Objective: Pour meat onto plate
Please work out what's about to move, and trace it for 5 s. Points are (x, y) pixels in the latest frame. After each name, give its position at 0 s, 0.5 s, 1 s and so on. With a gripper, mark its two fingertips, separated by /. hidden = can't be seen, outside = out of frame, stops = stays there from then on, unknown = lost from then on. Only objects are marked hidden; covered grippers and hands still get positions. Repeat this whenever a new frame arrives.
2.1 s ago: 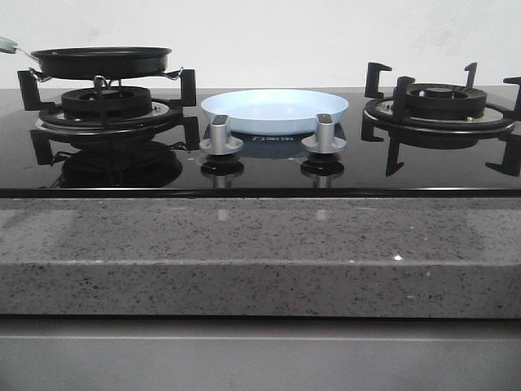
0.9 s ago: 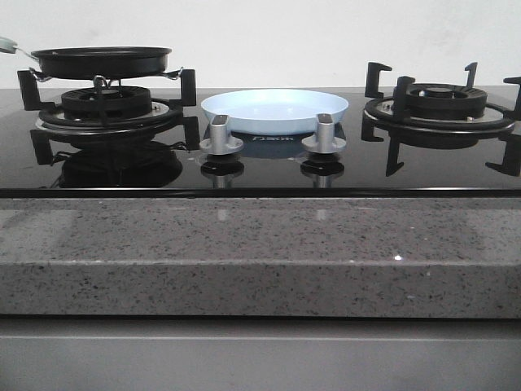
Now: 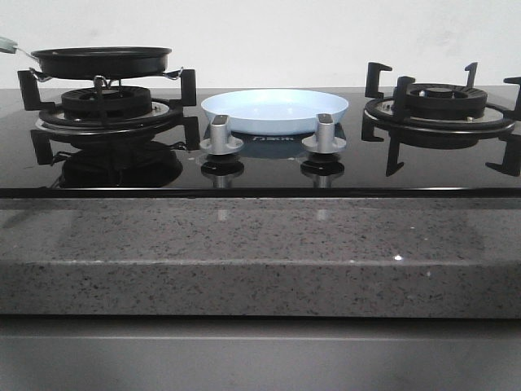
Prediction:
light blue plate: (275, 111) (275, 111) (275, 111) (275, 111) (275, 111) (275, 111) (275, 111) (273, 111) (268, 111) (266, 116) (282, 14)
robot's right gripper: outside outside outside outside outside (363, 15)/(408, 22) (332, 73)/(370, 78) (313, 104)/(349, 106) (318, 107)/(333, 108) (320, 103)/(322, 103) outside/(352, 1)

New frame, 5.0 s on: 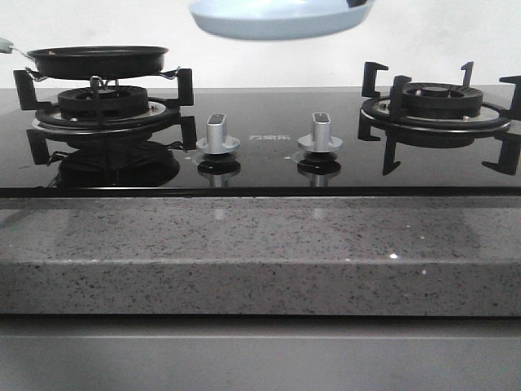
light blue plate: (282, 13) (293, 60) (297, 90) (302, 40) stops
robot's right gripper: (349, 4)/(352, 5) (371, 53)/(374, 55) (376, 82)/(378, 84) (386, 30)/(389, 31) stops

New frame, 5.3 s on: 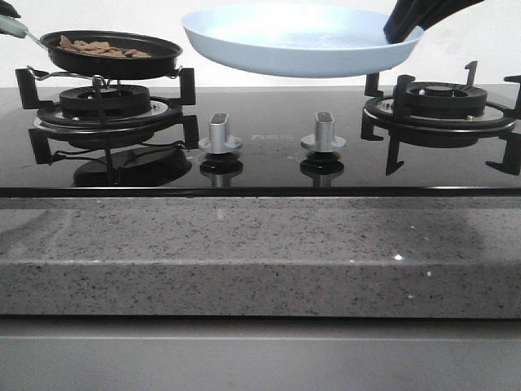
black frying pan: (109, 55) hidden hidden hidden hidden (285, 2) hidden hidden hidden (111, 16) (108, 43)
brown meat pieces: (103, 50) hidden hidden hidden hidden (305, 22) (295, 29) (285, 35) stops

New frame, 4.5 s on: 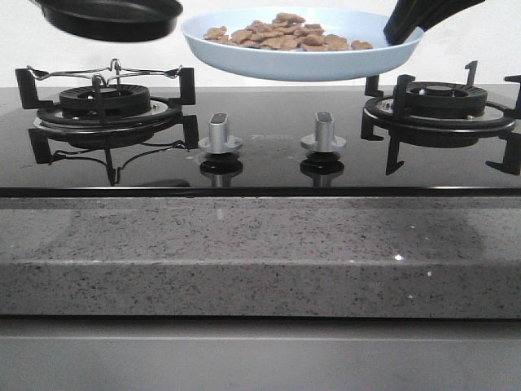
light blue plate: (303, 44) (303, 45) (303, 45) (303, 45) (304, 45) (303, 45) (303, 45) (298, 44) (288, 42) (277, 40) (274, 77)
black frying pan: (111, 16) (108, 44) (106, 57) stops
brown meat pieces: (285, 35) (285, 36) (285, 36) (285, 36) (286, 36) (285, 36) (285, 36) (282, 36) (274, 37) (266, 37) (267, 76)
robot's right gripper: (387, 31)/(389, 33) (387, 31)/(389, 33) (387, 31)/(389, 33) (387, 32)/(389, 33) (387, 32)/(389, 33) (387, 32)/(389, 33) (387, 32)/(389, 33) (387, 32)/(389, 33) (385, 24)/(387, 26) (344, 9)/(347, 10) (331, 67)/(333, 67)

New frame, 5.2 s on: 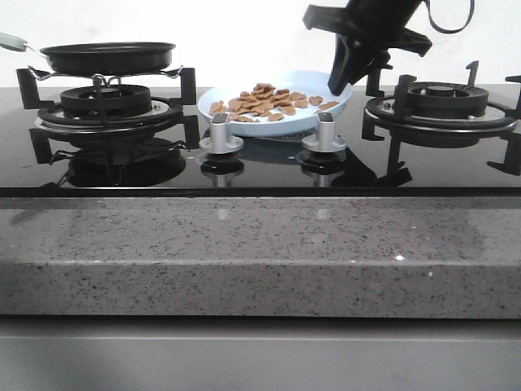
light blue plate: (275, 103) (270, 115) stops
brown meat pieces: (269, 103) (260, 112) stops
robot's right gripper: (329, 84)/(332, 84) (325, 53)/(352, 58) outside outside outside outside outside stops

